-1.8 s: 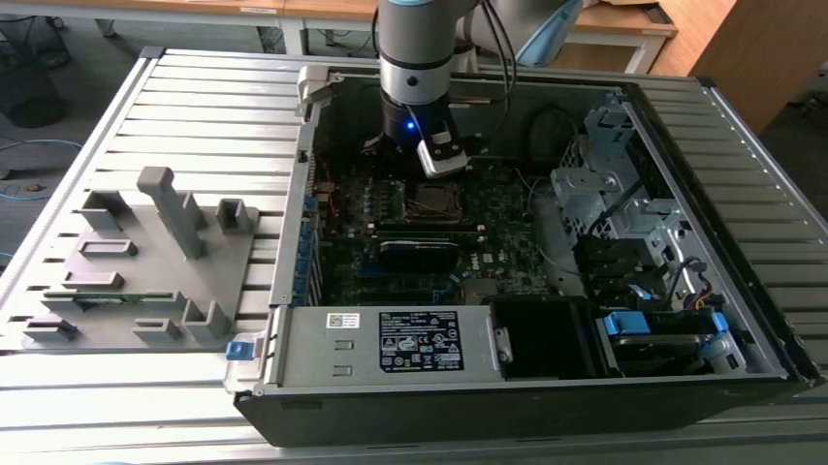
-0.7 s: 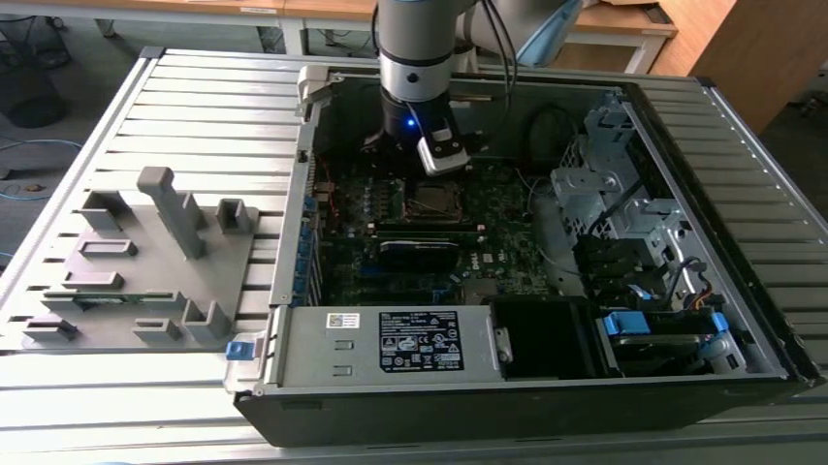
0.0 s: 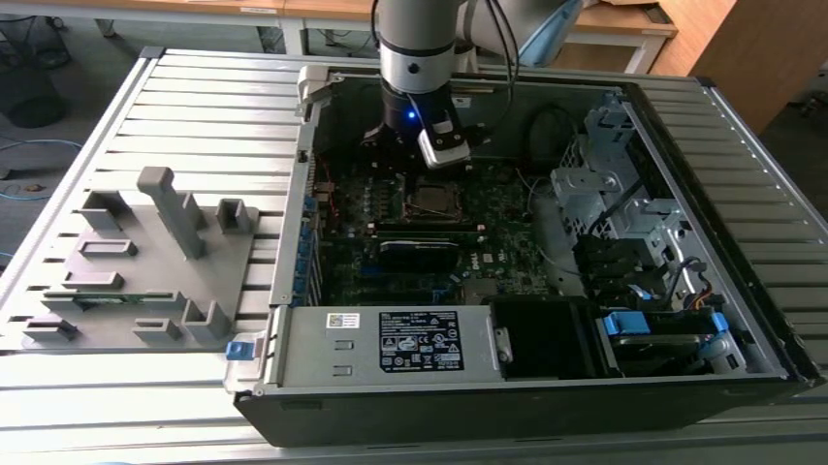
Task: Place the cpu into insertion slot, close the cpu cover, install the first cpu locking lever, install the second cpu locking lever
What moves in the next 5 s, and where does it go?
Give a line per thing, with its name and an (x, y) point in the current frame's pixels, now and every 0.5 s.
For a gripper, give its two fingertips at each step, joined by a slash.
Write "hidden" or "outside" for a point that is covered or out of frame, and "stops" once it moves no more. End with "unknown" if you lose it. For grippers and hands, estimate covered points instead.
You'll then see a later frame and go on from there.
gripper: (416, 193)/(416, 193) (417, 192)/(416, 192) (426, 192)/(425, 192) (436, 192)/(436, 192) stops

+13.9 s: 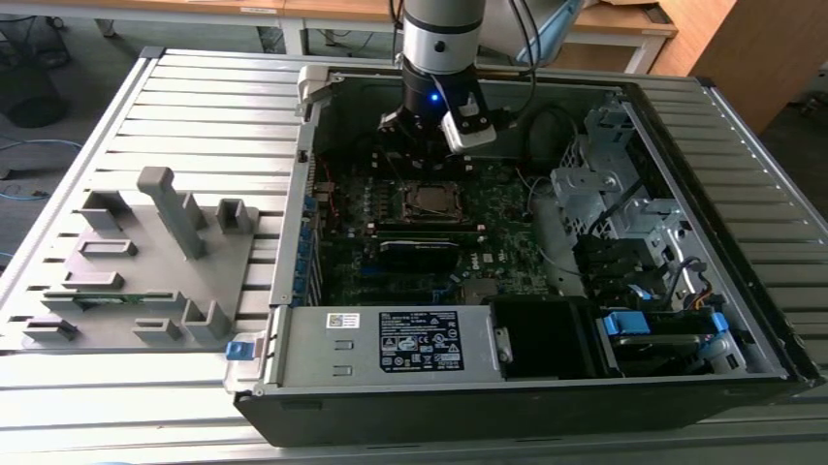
gripper: (431, 181)/(430, 181) (430, 181)/(430, 181) (429, 182)/(429, 182) (427, 182)/(427, 182) (427, 181)/(427, 181) (427, 180)/(427, 180) (424, 180)/(424, 180) (417, 180)/(417, 180) stops

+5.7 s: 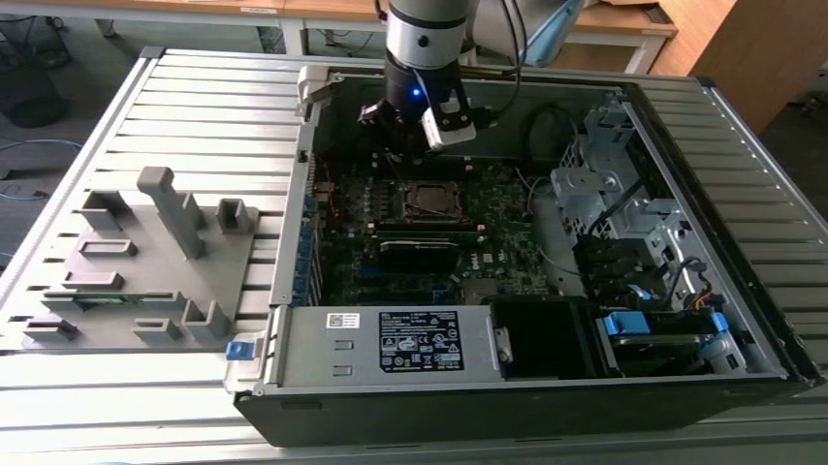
gripper: (410, 177)/(410, 177) (410, 177)/(410, 177) (409, 173)/(409, 173) (403, 173)/(403, 173) (397, 175)/(397, 175) (396, 175)/(396, 175) (396, 171)/(396, 171) (395, 170)/(395, 170) (387, 171)/(387, 171) (385, 167)/(385, 167) (382, 165)/(382, 165)

